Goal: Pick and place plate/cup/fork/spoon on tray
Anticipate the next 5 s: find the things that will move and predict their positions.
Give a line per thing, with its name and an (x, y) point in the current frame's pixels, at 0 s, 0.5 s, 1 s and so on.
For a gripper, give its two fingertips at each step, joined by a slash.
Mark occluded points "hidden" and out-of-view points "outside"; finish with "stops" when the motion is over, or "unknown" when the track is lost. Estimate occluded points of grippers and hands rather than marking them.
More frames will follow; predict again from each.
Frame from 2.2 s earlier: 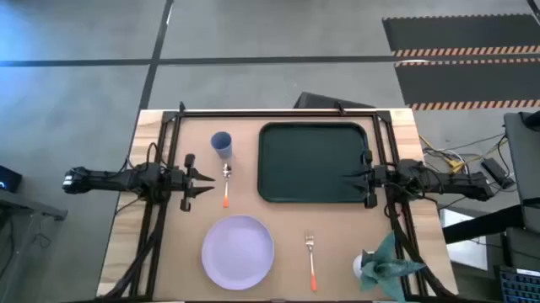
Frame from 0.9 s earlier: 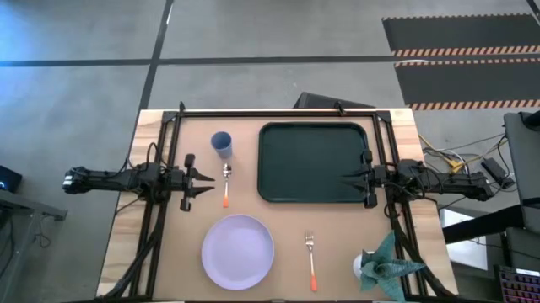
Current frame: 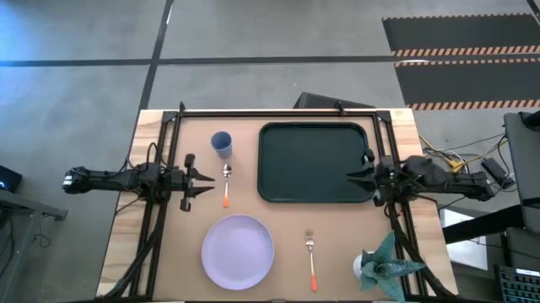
robot's left gripper: (216, 182)/(215, 188) (216, 182)/(215, 188) (214, 178)/(213, 183) (198, 155)/(197, 160) (209, 161)/(209, 165) (227, 158)/(228, 163) (221, 144)/(223, 149) (226, 149)/(228, 154) (224, 144)/(227, 150) (224, 145)/(226, 151) (239, 135)/(239, 135)
robot's right gripper: (348, 180)/(347, 176) (352, 158)/(351, 154) (338, 146)/(339, 142) (337, 145)/(338, 141) (347, 142)/(348, 137) (358, 137)/(358, 133) (355, 139)/(355, 135) stops

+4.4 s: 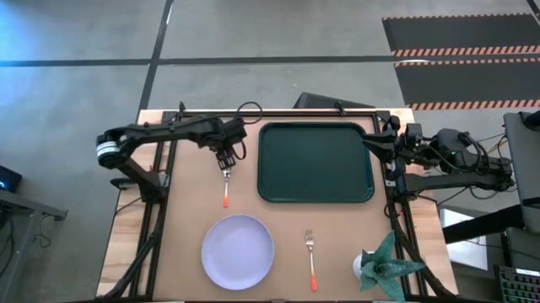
robot's left gripper: (224, 143)/(227, 150) (230, 144)/(230, 144) (268, 126)/(268, 126) (272, 142)/(272, 142) (278, 138)/(278, 138) (279, 138)/(279, 138) (275, 142)/(275, 142) (280, 139)/(280, 139) (278, 137)/(278, 143) (272, 122)/(273, 130) (234, 120)/(237, 128)
robot's right gripper: (353, 142)/(353, 138) (353, 142)/(353, 138) (353, 142)/(353, 138) (353, 142)/(353, 138) (353, 142)/(353, 138) (353, 142)/(353, 138) (353, 142)/(353, 138) (353, 142)/(353, 138) (353, 142)/(353, 138) (348, 149)/(348, 146) (336, 158)/(336, 155)

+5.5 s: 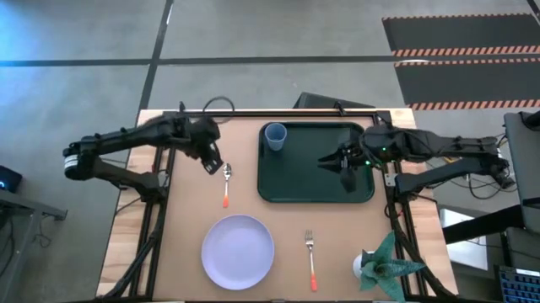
fork with orange handle: (311, 260) (311, 260) (311, 260) (311, 260) (311, 260) (310, 260) (312, 259) (306, 233) (334, 201) (357, 175) (357, 174)
robot's left gripper: (211, 153)/(215, 158) (211, 169)/(216, 174) (214, 166)/(218, 171) (214, 165)/(218, 170) (212, 162)/(216, 168) stops
robot's right gripper: (323, 162)/(322, 158) (321, 165)/(322, 161) (327, 197)/(328, 194) (318, 240)/(320, 237) (315, 264)/(319, 259) (300, 273)/(308, 267) (305, 265)/(306, 265) (303, 231)/(303, 231) (346, 180)/(346, 180) (355, 174)/(355, 174) (353, 176)/(353, 176)

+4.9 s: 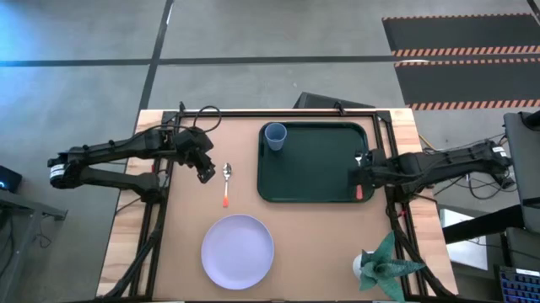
fork with orange handle: (359, 175) (351, 171) (353, 167) (351, 168) (353, 165) stops
robot's right gripper: (355, 175)/(355, 175) (346, 170)/(346, 170) (349, 165)/(349, 165) (346, 168)/(346, 168) (349, 163)/(349, 163) (348, 163)/(349, 163) (341, 158)/(345, 158) (318, 168)/(321, 168) (284, 215)/(287, 212) (264, 234)/(269, 227) (261, 235)/(266, 228)

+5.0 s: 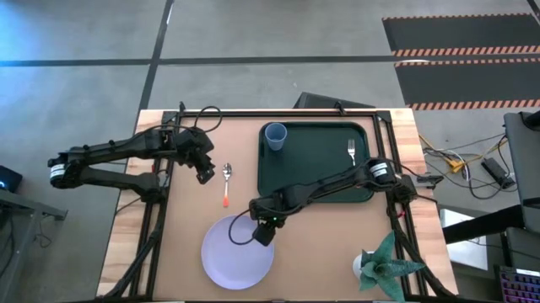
lavender plate: (238, 252) (238, 252) (241, 254) (256, 243) (286, 208) (315, 173) (317, 166) (309, 167) stops
robot's right gripper: (261, 235)/(266, 228) (259, 238)/(263, 231) (261, 236)/(261, 236) (277, 210)/(277, 210) (326, 160)/(326, 160) (339, 145)/(339, 145) (341, 149)/(341, 149) (335, 152)/(335, 151) (328, 157)/(328, 157) (332, 157)/(332, 157) (328, 156)/(332, 154)

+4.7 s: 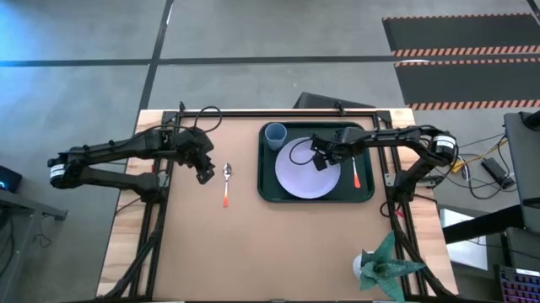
robot's right gripper: (329, 156)/(331, 155) (327, 155)/(332, 153) (312, 161)/(315, 160) (281, 195)/(283, 193) (268, 210)/(270, 204) (264, 209)/(266, 203) (265, 205)/(265, 205) (258, 207)/(258, 207) (264, 205)/(264, 204) (260, 207)/(260, 207) (250, 216)/(250, 216)

